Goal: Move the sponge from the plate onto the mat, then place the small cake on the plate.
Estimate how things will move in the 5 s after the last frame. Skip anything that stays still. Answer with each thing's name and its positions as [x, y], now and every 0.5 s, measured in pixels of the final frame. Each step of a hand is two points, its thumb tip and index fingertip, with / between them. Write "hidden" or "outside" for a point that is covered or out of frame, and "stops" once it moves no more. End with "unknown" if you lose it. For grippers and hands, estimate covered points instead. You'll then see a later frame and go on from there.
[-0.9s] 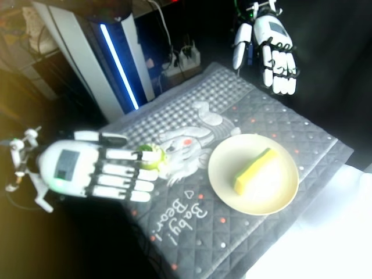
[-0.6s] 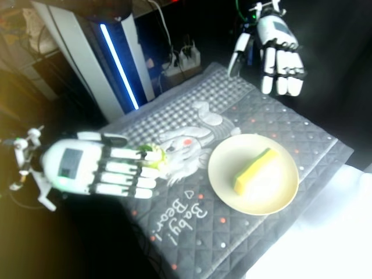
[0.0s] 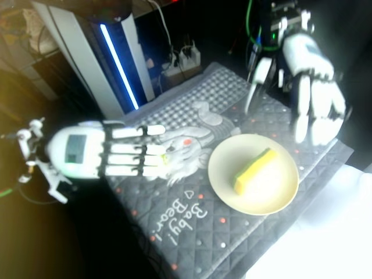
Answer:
yellow and green sponge: [259, 174] [259, 174] [248, 167] [245, 117] [227, 93] [224, 94] [215, 98] [210, 100] stops
left robot hand: [124, 124]/[164, 129] [129, 124]/[171, 124] [133, 123]/[176, 122] [134, 121]/[175, 125] [137, 121]/[175, 129] [140, 129]/[176, 136] [141, 143]/[170, 151] [157, 149]/[182, 155] [198, 145]/[222, 145] [226, 145]/[252, 142] [247, 148]/[276, 144]
right robot hand: [246, 114]/[299, 142] [240, 146]/[271, 183] [250, 149]/[264, 171] [246, 97]/[263, 118] [226, 76]/[233, 93] [222, 77]/[234, 92] [211, 73]/[242, 89] [204, 71]/[246, 88] [204, 73]/[245, 91] [204, 75]/[243, 94] [203, 78]/[240, 96]

